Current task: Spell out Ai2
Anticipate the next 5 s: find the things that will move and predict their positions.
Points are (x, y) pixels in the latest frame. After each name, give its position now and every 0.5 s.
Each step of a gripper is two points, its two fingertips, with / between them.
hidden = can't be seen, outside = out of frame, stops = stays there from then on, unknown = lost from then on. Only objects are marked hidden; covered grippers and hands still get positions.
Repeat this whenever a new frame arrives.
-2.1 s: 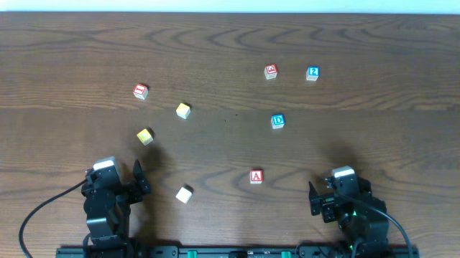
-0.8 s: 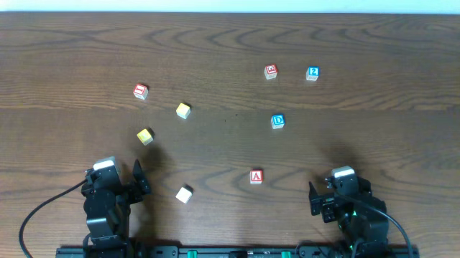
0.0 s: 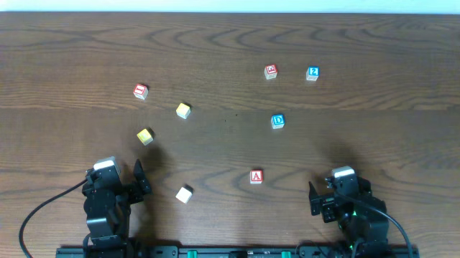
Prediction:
robot's left gripper: (102, 170)/(137, 162) (116, 158)/(148, 152) (114, 132)/(148, 127) (127, 93)/(159, 82) (128, 86)/(159, 73) (125, 76)/(154, 58) (129, 85)/(148, 63) (135, 97)/(148, 73) (136, 99)/(147, 76) (136, 101)/(144, 80) (138, 99)/(145, 82)

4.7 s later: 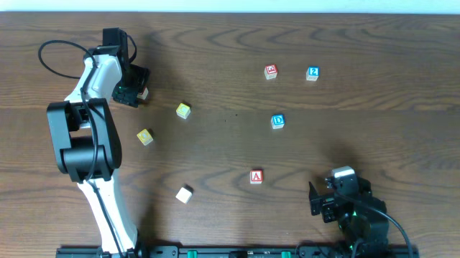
red letter I block: (142, 92) (142, 92) (142, 92) (142, 91) (142, 85) hidden hidden (236, 105) (237, 109) stops
robot's left gripper: (137, 101)/(144, 82) (139, 97)/(145, 84) (140, 96)/(145, 86) (140, 97)/(145, 90) (143, 83)/(150, 78) (188, 77)/(197, 75) (221, 86)/(230, 86) (233, 101)/(241, 101) (236, 109)/(245, 109) (234, 114)/(242, 114) (234, 113)/(243, 113)

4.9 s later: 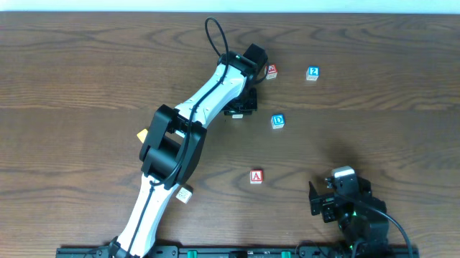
robot's left gripper: (234, 113)/(243, 113) (233, 113)/(244, 113) (234, 110)/(246, 110) (234, 110)/(245, 110) (234, 110)/(245, 111) (231, 111)/(245, 110) (229, 104)/(245, 104) (208, 73)/(221, 73) (193, 69)/(198, 69) (157, 64)/(158, 64) (100, 138)/(108, 137)

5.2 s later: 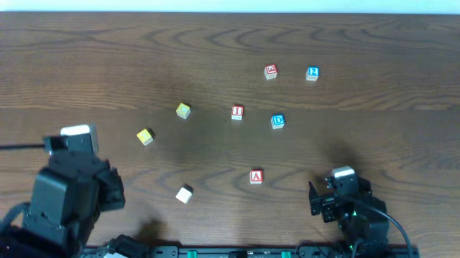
robot's left gripper: (97, 164)/(107, 162) (108, 178)/(130, 174) (101, 176)/(140, 169) stops
robot's right gripper: (311, 184)/(347, 174) (311, 184)/(347, 174) (303, 164)/(339, 154) (294, 167)/(318, 159) (283, 166)/(305, 161) (247, 155)/(275, 150) (237, 167)/(270, 160) (244, 171)/(273, 169) (245, 178)/(267, 176) (250, 180)/(261, 180) (245, 173)/(253, 172)

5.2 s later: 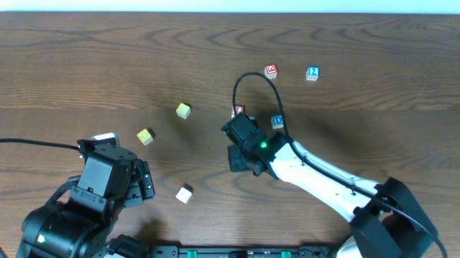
robot's right gripper: (237, 160)/(246, 159) (213, 113)/(222, 111) (216, 106)/(224, 105) (216, 109)/(224, 109) (220, 110)/(228, 110) (220, 110)/(230, 110) (218, 110)/(231, 109) (217, 107)/(229, 107) (216, 104)/(231, 103) (217, 107)/(232, 103) (219, 108)/(234, 104)

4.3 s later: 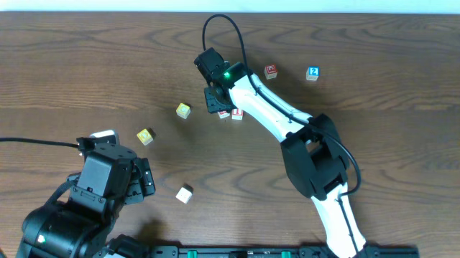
robot's right gripper: (216, 105)/(231, 102) (218, 108)/(233, 104) (220, 107)/(235, 103) (221, 108)/(237, 104) (222, 108)/(238, 104) (223, 107)/(239, 104) (221, 110)/(244, 106) (225, 111)/(248, 108) (226, 114)/(247, 112) (224, 113)/(246, 112) (218, 104)/(242, 103)

